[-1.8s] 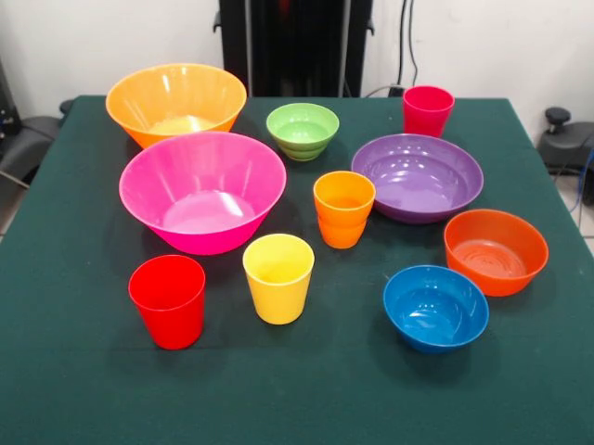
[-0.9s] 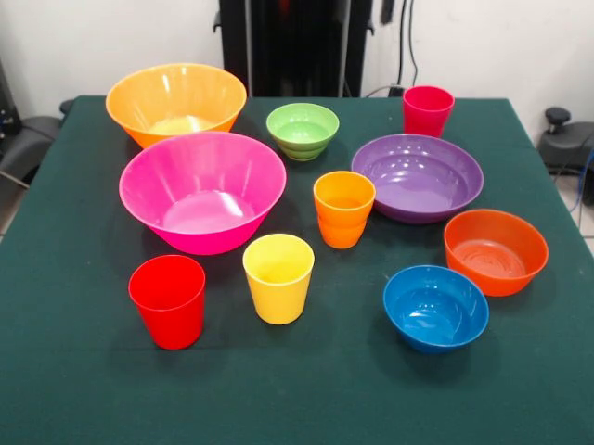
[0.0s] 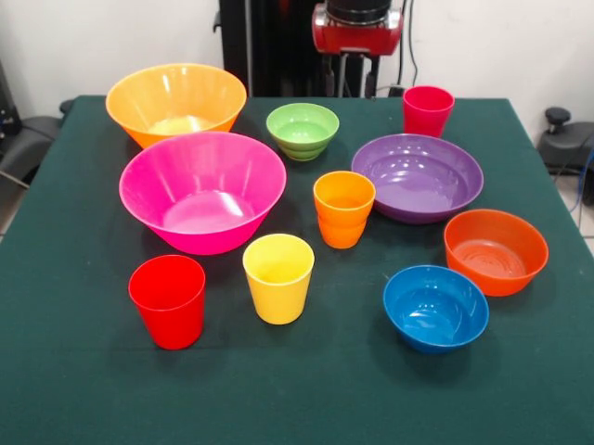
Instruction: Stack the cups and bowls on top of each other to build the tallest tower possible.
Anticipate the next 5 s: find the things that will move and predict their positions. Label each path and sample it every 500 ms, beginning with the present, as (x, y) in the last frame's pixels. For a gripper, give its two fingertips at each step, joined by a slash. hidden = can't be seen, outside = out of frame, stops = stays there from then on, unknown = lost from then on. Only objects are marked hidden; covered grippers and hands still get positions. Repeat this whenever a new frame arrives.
gripper: (368, 96)/(337, 95) (370, 108)/(340, 106) (372, 111)/(342, 109) (389, 104)/(359, 104) (396, 95)/(365, 94) (397, 94)/(365, 93) (384, 79)/(351, 77) (373, 76)/(338, 72) (366, 123)/(330, 119) (360, 157)/(326, 153) (358, 168)/(326, 164)

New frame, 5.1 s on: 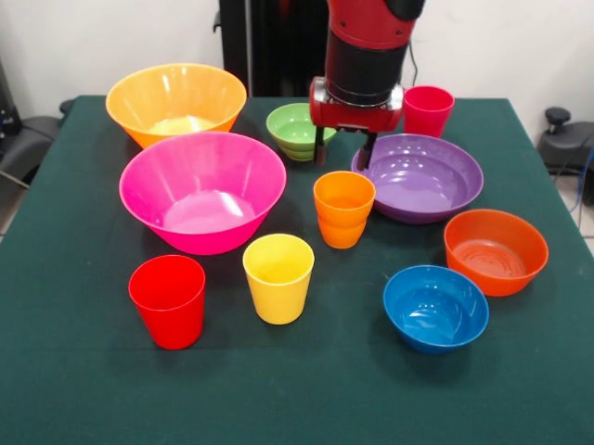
gripper: (358, 169)/(326, 165) (360, 180)/(328, 177) (372, 185)/(340, 181) (380, 189)/(348, 184) (381, 189)/(348, 184) (380, 188)/(348, 184) (379, 186)/(347, 181) (384, 184)/(350, 179) (384, 184)/(351, 179) (386, 176)/(352, 171) (387, 166)/(353, 161)

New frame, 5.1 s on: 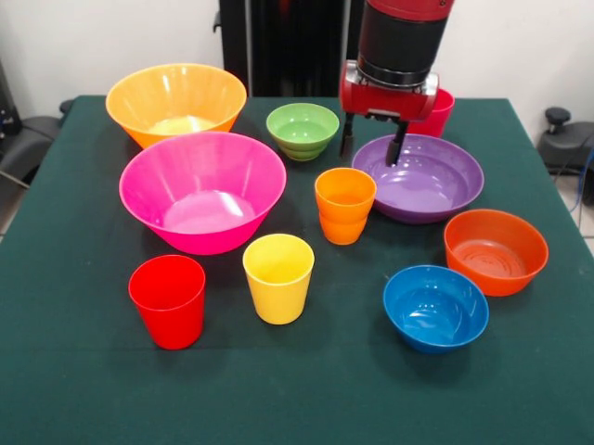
gripper: (387, 163)/(353, 158) (379, 143)/(347, 137) (367, 124)/(336, 118) (356, 118)/(326, 112) (351, 142)/(321, 136) (353, 149)/(324, 143) (357, 124)/(329, 118) (361, 103)/(333, 97) (357, 101)/(330, 95) (354, 103)/(328, 97) (355, 106)/(331, 100)

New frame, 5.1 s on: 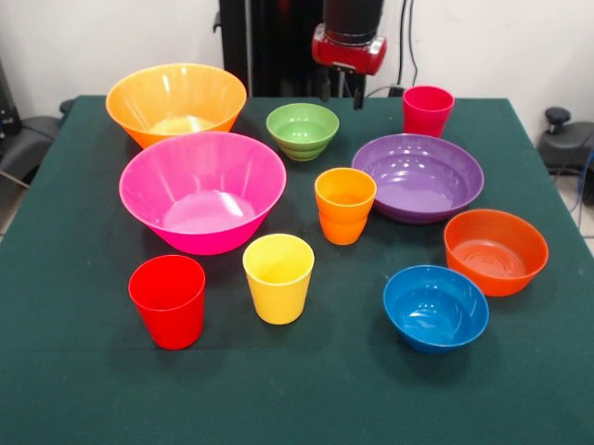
gripper: (355, 106)/(331, 100) (357, 108)/(333, 102) (358, 108)/(334, 102) (352, 120)/(327, 115) (351, 130)/(326, 125) (355, 131)/(331, 127) (369, 117)/(342, 113) (368, 104)/(340, 100) (358, 117)/(331, 112) (347, 131)/(320, 126) (347, 137)/(320, 131)

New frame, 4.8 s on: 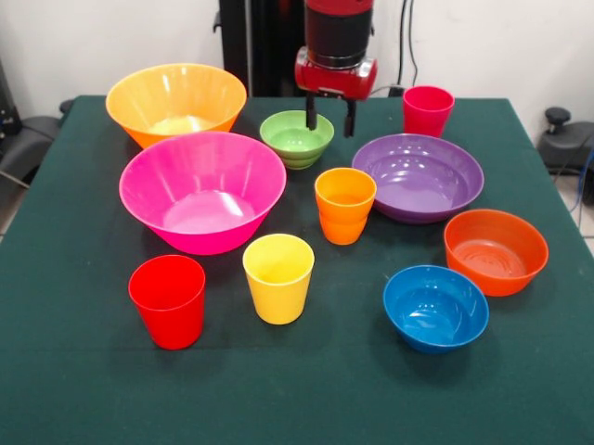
small green bowl: (297, 138) (297, 138) (299, 137) (305, 135) (300, 135) (304, 137) (312, 130) (318, 110) (326, 76) (312, 71) (287, 89)
gripper: (346, 135)/(318, 129) (348, 139)/(322, 133) (351, 144)/(325, 138) (351, 149)/(326, 144) (336, 146)/(329, 144) (339, 144)/(334, 143) (346, 128)/(346, 128) (354, 104)/(354, 104) (364, 71)/(364, 71) (348, 67)/(348, 67) (319, 83)/(319, 83)

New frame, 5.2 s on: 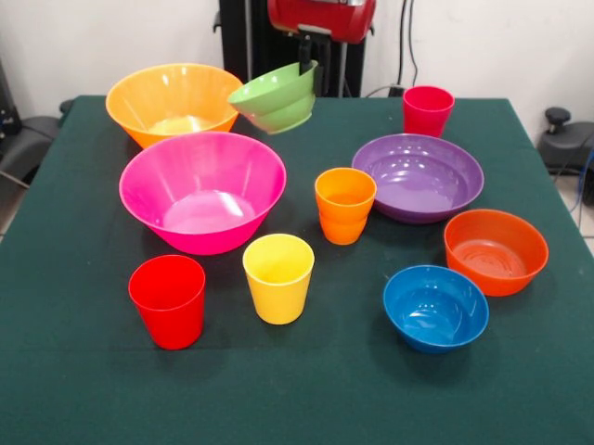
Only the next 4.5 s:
small green bowl: (275, 98) (268, 116) (259, 126) (251, 133) (249, 146) (248, 155) (245, 159) (239, 160) (237, 164) (238, 168)
gripper: (314, 92)/(314, 92) (311, 114)/(311, 114) (298, 119)/(298, 119) (288, 125)/(288, 125) (285, 141)/(285, 141) (286, 152)/(286, 152) (279, 154)/(279, 154) (273, 155)/(273, 155) (267, 158)/(267, 158) (276, 164)/(276, 164)

